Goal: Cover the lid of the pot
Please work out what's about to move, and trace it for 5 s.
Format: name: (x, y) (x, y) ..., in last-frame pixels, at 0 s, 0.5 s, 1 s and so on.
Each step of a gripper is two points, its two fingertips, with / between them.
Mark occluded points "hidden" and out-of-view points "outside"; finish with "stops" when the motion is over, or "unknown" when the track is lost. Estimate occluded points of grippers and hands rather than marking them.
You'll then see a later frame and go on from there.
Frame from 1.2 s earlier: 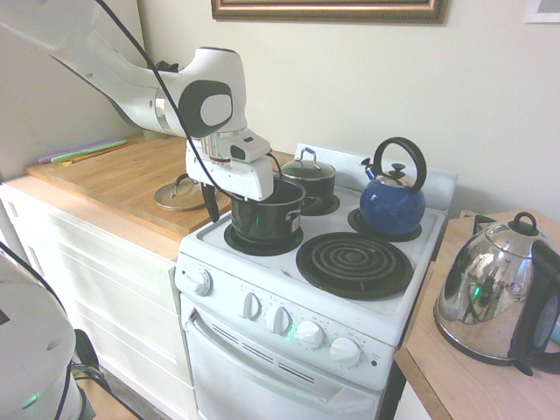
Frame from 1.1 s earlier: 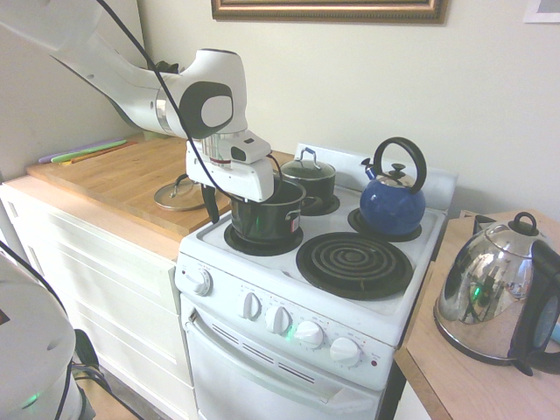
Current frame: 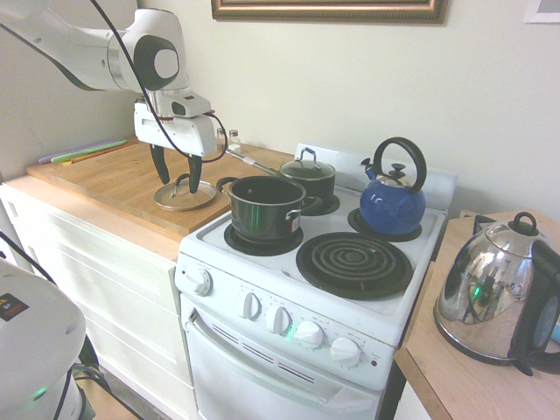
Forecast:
glass pot lid: (185, 193) (185, 193) (185, 193) (185, 193) (185, 193) (185, 193) (183, 182) (175, 139) (216, 105) (256, 123) (273, 161)
robot gripper: (166, 184)/(193, 193) (172, 177)/(197, 186) (175, 177)/(200, 185) (174, 184)/(199, 191) (178, 185)/(195, 189) (183, 186)/(192, 188) (181, 174)/(188, 176) (173, 129)/(180, 131) (215, 94)/(221, 96) (255, 112)/(262, 113) (273, 150)/(280, 152)

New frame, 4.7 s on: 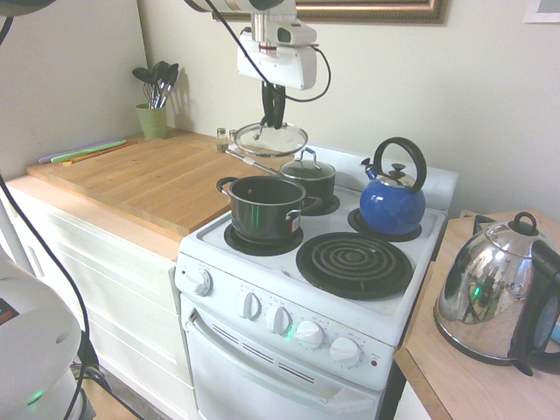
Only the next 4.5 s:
glass pot lid: (271, 138) (275, 181) (275, 184) (267, 185) (267, 181) (267, 182) (267, 187) stops
robot gripper: (270, 127)/(277, 129) (275, 170)/(282, 173) (274, 173)/(281, 176) (266, 175)/(273, 178) (266, 171)/(273, 173) (267, 172)/(274, 174) (268, 177)/(275, 180) (270, 178)/(277, 181) stops

